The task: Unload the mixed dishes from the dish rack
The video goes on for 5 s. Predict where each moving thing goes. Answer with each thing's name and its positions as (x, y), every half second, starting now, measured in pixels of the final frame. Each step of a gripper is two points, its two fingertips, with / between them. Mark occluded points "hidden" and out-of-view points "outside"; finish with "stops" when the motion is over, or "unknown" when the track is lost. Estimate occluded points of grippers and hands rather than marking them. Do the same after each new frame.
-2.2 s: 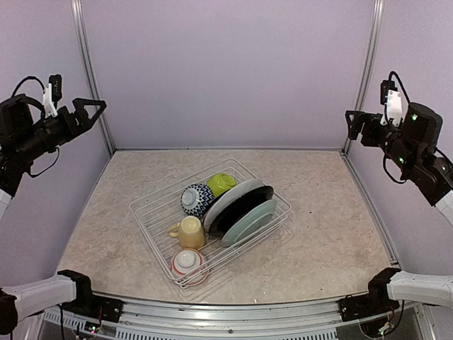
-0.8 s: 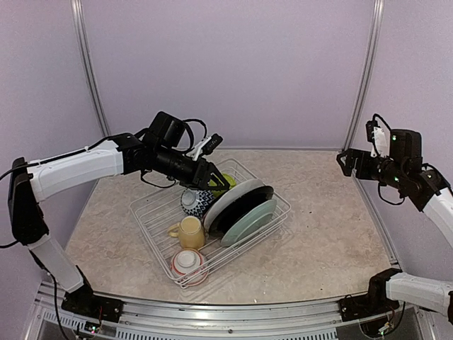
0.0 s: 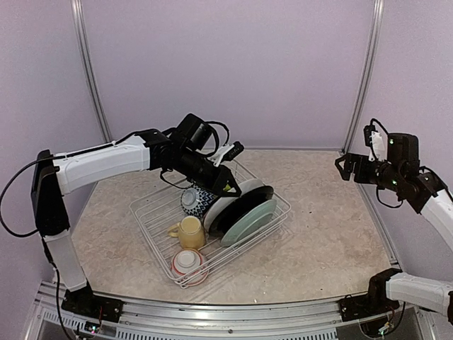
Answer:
red and teal floral plate with white underside: (234, 206) (233, 205) (232, 203) (230, 202) (229, 199) (226, 190) (223, 176) (218, 160) (207, 134) (228, 140) (255, 136)
robot's left gripper: (237, 194)/(240, 195) (239, 195)/(241, 196) (237, 194)/(239, 194) (235, 191)/(237, 191) (234, 188)/(236, 188) (230, 170)/(231, 169) (225, 158)/(226, 157) (211, 133)/(212, 132) (203, 109)/(205, 109) (233, 145)/(234, 147) (260, 156)/(260, 158)
robot's right gripper: (337, 162)/(361, 165) (337, 161)/(361, 165) (335, 157)/(358, 162) (334, 155)/(357, 161) (333, 154)/(355, 160) (330, 154)/(352, 160) (327, 154)/(349, 161) (323, 154)/(344, 161) (305, 148)/(327, 158) (291, 115)/(309, 132) (276, 124)/(290, 140)

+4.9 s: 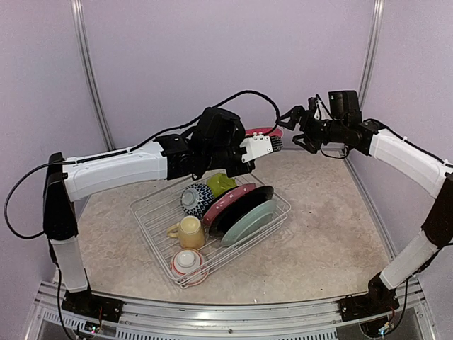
red and teal floral plate with white underside: (253, 136) (266, 136) (269, 133) (283, 140) (317, 150) (323, 168) (317, 177) stops
robot's left gripper: (255, 151)/(256, 154) (269, 153)/(269, 155) (272, 147)/(272, 154) (248, 121)/(262, 153) (182, 104)/(207, 112) (182, 137)/(203, 140) (177, 137)/(195, 134) (183, 141)/(200, 137) (201, 157)/(217, 156) (223, 172)/(238, 174) (240, 182)/(251, 184)
robot's right gripper: (277, 121)/(293, 139) (278, 135)/(288, 150) (284, 138)/(284, 139) (297, 144)/(297, 146) (333, 154)/(333, 156) (338, 170)/(339, 172) (331, 182)/(332, 183) (331, 172)/(338, 187) (343, 183)/(361, 196) (355, 177)/(375, 189) (347, 182)/(365, 192)

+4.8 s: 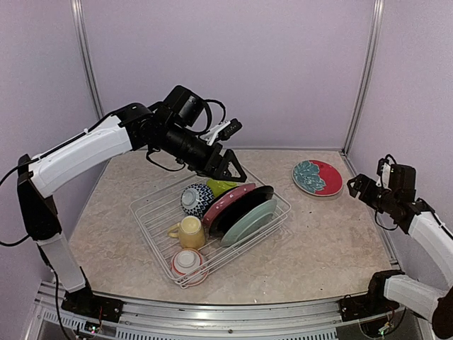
black-rimmed plate with cream centre: (241, 211) (241, 211) (241, 211) (241, 211) (241, 210) (239, 208) (237, 206) (234, 199) (229, 185) (226, 161) (220, 131)
robot's left gripper: (231, 178)/(245, 180) (245, 187)/(255, 190) (252, 198)/(256, 199) (249, 197)/(256, 200) (253, 200)/(257, 202) (254, 198)/(255, 199) (252, 192)/(253, 193) (251, 189)/(252, 189) (242, 166)/(243, 167) (232, 144)/(233, 144) (220, 106)/(221, 106)
robot's right gripper: (349, 182)/(367, 194) (347, 179)/(365, 189) (346, 180)/(364, 189) (345, 180)/(363, 191) (343, 182)/(360, 192) (343, 179)/(360, 189) (343, 176)/(360, 187) (341, 177)/(359, 188) (337, 174)/(355, 184) (332, 177)/(351, 187) (327, 174)/(346, 184)

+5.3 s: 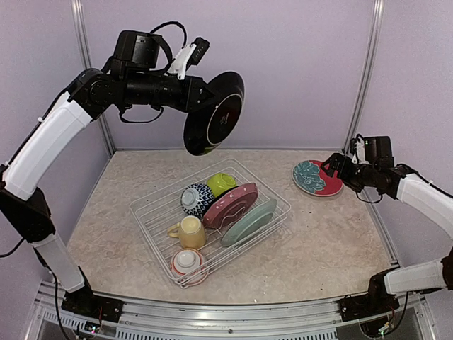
black-rimmed plate with cream centre: (214, 113) (236, 116) (259, 127) (272, 140) (270, 135) (278, 124) (299, 132) (320, 161) (318, 176) (319, 180) (320, 179)
robot's left gripper: (218, 96)/(219, 97) (244, 115)/(245, 116) (264, 141)/(264, 142) (281, 157)/(281, 158) (280, 154)/(280, 157) (262, 116)/(273, 153) (185, 81)/(210, 102) (163, 122)/(182, 131) stops
robot's right gripper: (321, 166)/(341, 178) (301, 144)/(318, 160) (292, 115)/(304, 136) (289, 129)/(299, 144) (294, 138)/(294, 139) (300, 126)/(300, 127) (319, 132)/(320, 132) (341, 165)/(341, 166) (338, 181)/(338, 182) (336, 180)/(337, 183) (336, 173)/(344, 188)

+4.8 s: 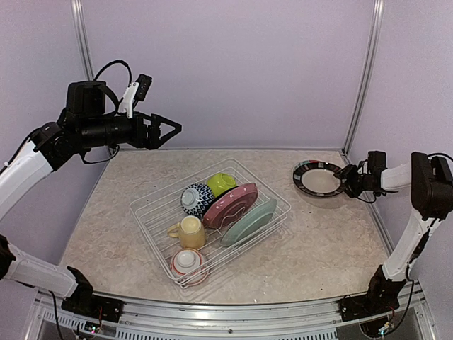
mint green plate: (249, 222) (249, 222) (249, 222) (249, 222) (249, 222) (249, 222) (249, 222) (249, 222) (248, 221) (245, 219) (242, 204)
robot's left gripper: (160, 123)/(180, 128) (161, 124)/(182, 129) (162, 125)/(183, 130) (170, 132)/(191, 139) (172, 136)/(194, 144) (203, 161)/(221, 168) (235, 191)/(249, 195) (249, 210)/(262, 215) (252, 222)/(255, 224) (250, 219)/(253, 222) (243, 197)/(245, 199)
robot's right gripper: (335, 174)/(342, 186) (336, 175)/(344, 189) (333, 177)/(344, 193) (336, 179)/(345, 190) (334, 183)/(340, 192) (325, 169)/(343, 181) (327, 174)/(348, 184) (327, 174)/(347, 184) (324, 176)/(343, 185) (317, 179)/(337, 189) (320, 179)/(342, 189)

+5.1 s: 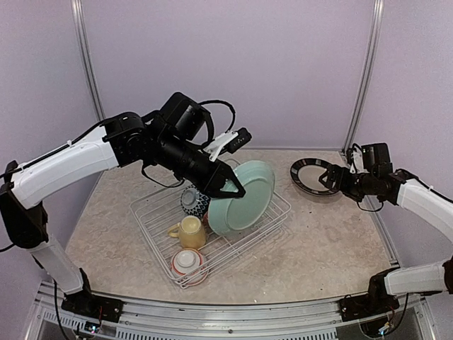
mint green plate: (241, 198) (241, 142) (242, 133) (232, 122) (229, 128) (227, 134) (229, 131) (268, 144) (309, 157) (319, 165) (316, 170)
robot's left gripper: (241, 192)/(243, 194) (236, 147)/(239, 152) (242, 148)/(243, 153) (234, 139)/(236, 143) (230, 143)/(231, 147) (230, 148)/(231, 152) (230, 141)/(236, 160) (186, 107)/(212, 135) (175, 123)/(199, 141) (171, 123)/(195, 138) (172, 123)/(195, 138)
robot's right gripper: (320, 179)/(341, 189) (303, 159)/(323, 170) (276, 127)/(292, 142) (268, 115)/(285, 132) (267, 114)/(287, 131) (245, 125)/(261, 138) (248, 131)/(249, 132) (291, 134)/(291, 135) (336, 155)/(336, 157) (335, 166)/(335, 168) (332, 170)/(333, 171)

